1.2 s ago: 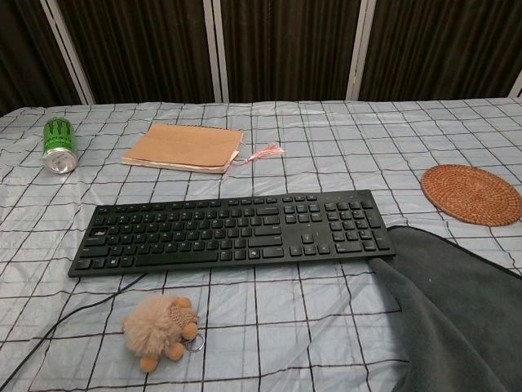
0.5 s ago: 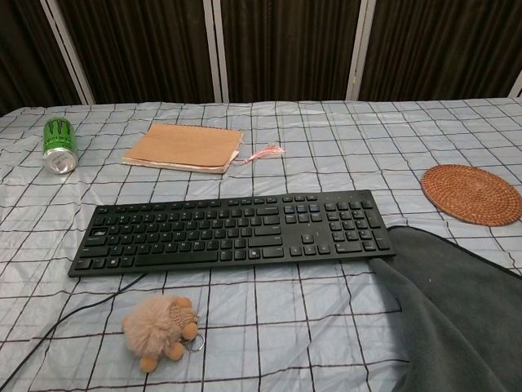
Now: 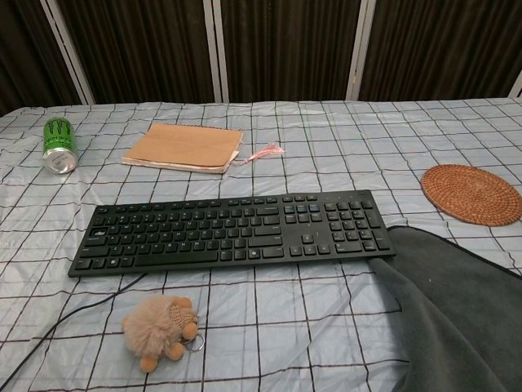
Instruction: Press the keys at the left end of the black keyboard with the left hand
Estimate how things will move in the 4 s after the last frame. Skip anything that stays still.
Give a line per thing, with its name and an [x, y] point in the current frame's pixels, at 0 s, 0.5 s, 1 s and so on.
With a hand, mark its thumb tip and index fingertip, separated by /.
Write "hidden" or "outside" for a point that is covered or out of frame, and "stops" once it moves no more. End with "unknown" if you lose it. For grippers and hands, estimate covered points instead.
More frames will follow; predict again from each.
left robot hand: outside [20, 177]/[65, 142] [99, 207]/[139, 180] [119, 222]/[153, 198] [125, 225]/[158, 203] [130, 233]/[164, 207] [129, 233]/[164, 207] [126, 173]/[162, 145] outside

